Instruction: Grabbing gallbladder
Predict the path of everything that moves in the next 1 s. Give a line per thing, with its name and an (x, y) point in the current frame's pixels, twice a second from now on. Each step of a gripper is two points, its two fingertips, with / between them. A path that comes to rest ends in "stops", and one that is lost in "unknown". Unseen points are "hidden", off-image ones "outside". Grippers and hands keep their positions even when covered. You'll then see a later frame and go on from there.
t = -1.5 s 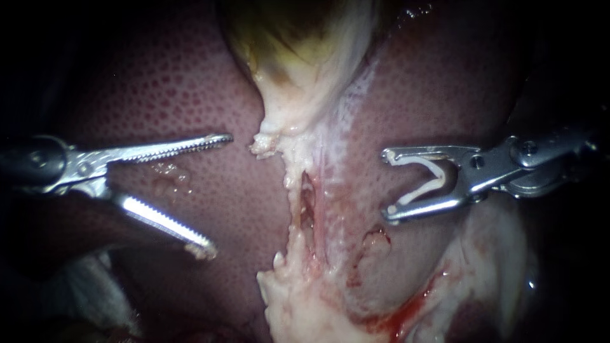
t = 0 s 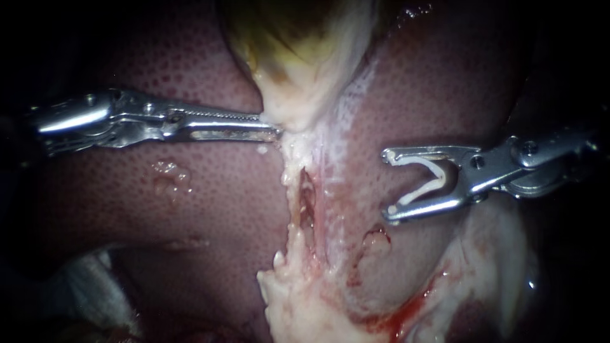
yellow-green gallbladder: (298, 57) (296, 55) (283, 53)
left gripper: (282, 127)/(281, 136) (266, 125)/(264, 134) (227, 114)/(225, 125)

